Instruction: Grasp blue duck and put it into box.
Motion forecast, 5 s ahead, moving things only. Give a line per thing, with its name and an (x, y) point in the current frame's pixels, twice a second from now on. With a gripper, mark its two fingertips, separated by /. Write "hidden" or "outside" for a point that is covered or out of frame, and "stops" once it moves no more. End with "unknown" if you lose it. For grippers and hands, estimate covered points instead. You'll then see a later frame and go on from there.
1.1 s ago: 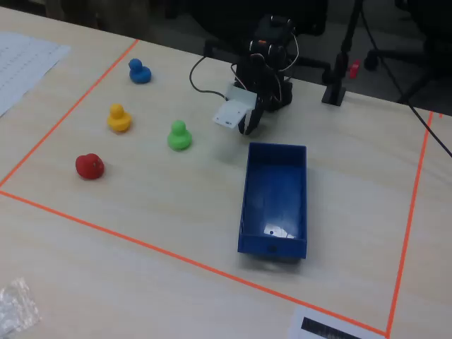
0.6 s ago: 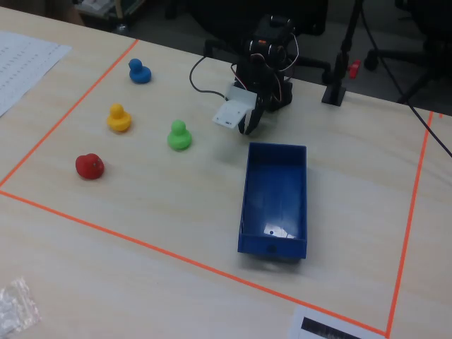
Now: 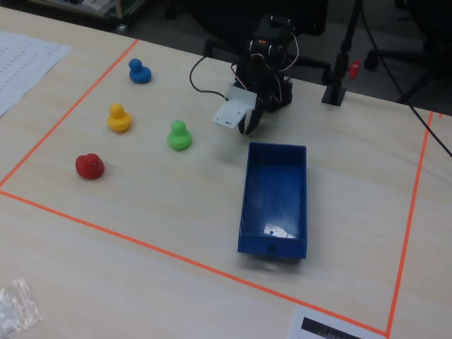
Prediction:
blue rubber duck: (140, 72) (140, 72) (140, 72) (140, 72) (140, 72) (140, 72) (141, 73) (141, 73) (133, 66) (160, 87) (217, 137)
black robot gripper: (242, 133)/(246, 134) (242, 133)/(246, 134) (242, 133)/(248, 135) (196, 95)/(198, 101) (139, 47)/(134, 58) (109, 26)/(100, 39) (119, 45)/(111, 57) (130, 64)/(121, 75) (126, 66)/(119, 74) (154, 91)/(153, 99) (201, 137)/(211, 146)

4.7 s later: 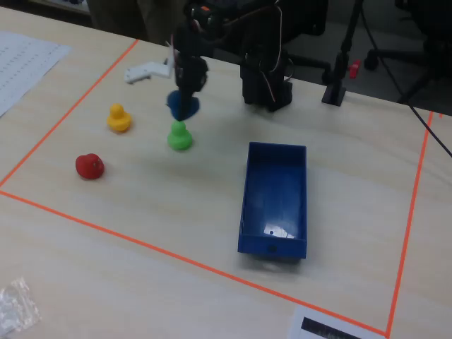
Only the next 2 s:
blue rubber duck: (183, 105) (240, 158) (286, 200) (284, 199) (282, 198)
black robot gripper: (177, 113)/(181, 120) (217, 153)/(231, 164) (249, 182)/(268, 194) (245, 161)/(258, 169) (242, 141)/(248, 144)

